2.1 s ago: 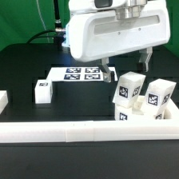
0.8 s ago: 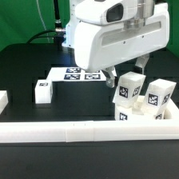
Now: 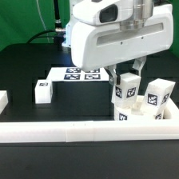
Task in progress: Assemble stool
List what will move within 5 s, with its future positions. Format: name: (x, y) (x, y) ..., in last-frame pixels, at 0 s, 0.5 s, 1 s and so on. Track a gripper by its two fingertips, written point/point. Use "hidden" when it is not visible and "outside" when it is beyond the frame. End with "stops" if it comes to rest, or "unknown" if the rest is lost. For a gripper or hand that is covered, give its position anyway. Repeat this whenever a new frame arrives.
white tagged stool leg: (158, 97) (159, 97) (160, 97) (160, 97) (160, 97) (160, 98) (160, 98) (162, 98) stops
gripper: (118, 83)/(131, 78) (117, 80)/(135, 80) (119, 79)/(136, 81) (120, 78)/(134, 82) (124, 77)/(132, 83) (128, 78)/(128, 84) (129, 79)/(123, 84) (130, 80)/(120, 84) (131, 77)/(117, 84) (133, 66)/(122, 74) (128, 66)/(135, 72)

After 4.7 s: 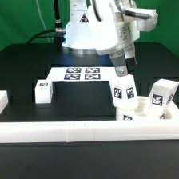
gripper: (130, 67)/(124, 74) (126, 66)/(141, 70) (121, 67)/(145, 69) (119, 68)/(153, 68) (113, 70)/(149, 67) (109, 72)/(143, 67) (110, 74)/(141, 68) (113, 74)/(143, 68) (113, 79)/(143, 72) (105, 86)/(134, 80) (111, 85)/(128, 82)

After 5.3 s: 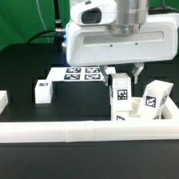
white tagged stool leg: (121, 93) (122, 92) (123, 91) (124, 92) (126, 92) (126, 92) (128, 93) (129, 93) stops
white tagged stool leg: (155, 99) (154, 99) (153, 99) (153, 99) (153, 100) (151, 101) (151, 101) (153, 101) stops
round white stool seat: (136, 113) (135, 113) (135, 113) (136, 113) (138, 113) (140, 113) (141, 113) stops
gripper: (111, 84)/(128, 82) (114, 82)/(131, 84) (117, 81)/(131, 85) (121, 81)/(129, 86) (125, 81)/(127, 86) (129, 81)/(124, 87) (134, 82)/(124, 87) (134, 82)/(124, 87) (138, 78)/(121, 87) (134, 74)/(124, 82) (129, 73)/(145, 79)

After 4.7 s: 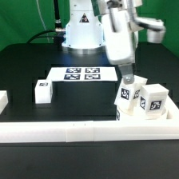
gripper: (131, 73)/(130, 81) (127, 73)/(148, 79) (122, 75)/(150, 77) (129, 78)/(164, 78) (126, 78)/(161, 77) (121, 74)/(151, 73) (120, 76)/(149, 73) (120, 77)/(148, 71) (118, 82)/(143, 74) (116, 86)/(141, 78) (120, 84)/(134, 81)

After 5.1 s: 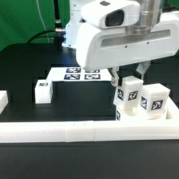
white tagged stool leg: (128, 94) (127, 94) (126, 94) (126, 93) (125, 93) (124, 92) (123, 92) stops
white tagged stool leg: (154, 101) (154, 101) (152, 101) (152, 102) (152, 102) (152, 102) (152, 102) (151, 102) stops
gripper: (120, 84)/(134, 81) (119, 83)/(135, 82) (120, 80)/(136, 84) (121, 80)/(135, 85) (123, 79)/(133, 85) (125, 78)/(128, 85) (128, 78)/(125, 84) (129, 78)/(122, 84) (130, 78)/(123, 83) (131, 76)/(121, 85) (118, 59)/(108, 67)

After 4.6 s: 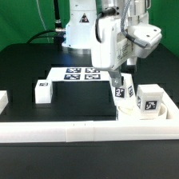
gripper: (130, 75)/(120, 84) (115, 58)/(105, 66) (115, 60)/(107, 68) (72, 67)/(64, 75) (70, 68)/(68, 77) (62, 76)/(76, 86) (54, 77)/(77, 85) (33, 76)/(63, 80) (20, 78)/(51, 81) (20, 81)/(49, 83) (22, 83)/(51, 83)

